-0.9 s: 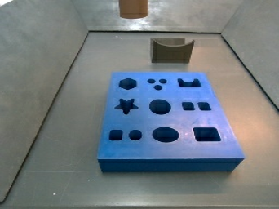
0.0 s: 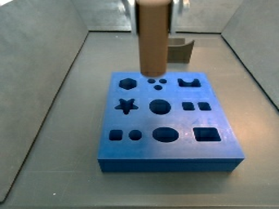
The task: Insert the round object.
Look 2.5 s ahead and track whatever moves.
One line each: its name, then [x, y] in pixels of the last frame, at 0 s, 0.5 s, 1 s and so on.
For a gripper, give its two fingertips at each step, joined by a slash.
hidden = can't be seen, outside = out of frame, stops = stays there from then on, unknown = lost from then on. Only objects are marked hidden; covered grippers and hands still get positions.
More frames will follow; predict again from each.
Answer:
brown round peg: [153, 37] [162, 62] [167, 80] [167, 86] [167, 92] [167, 96]
robot gripper: [136, 33]/[171, 32] [147, 60]/[178, 59] [153, 78]/[182, 78] [153, 85]/[182, 85] [154, 91]/[181, 91] [154, 95]/[180, 95]

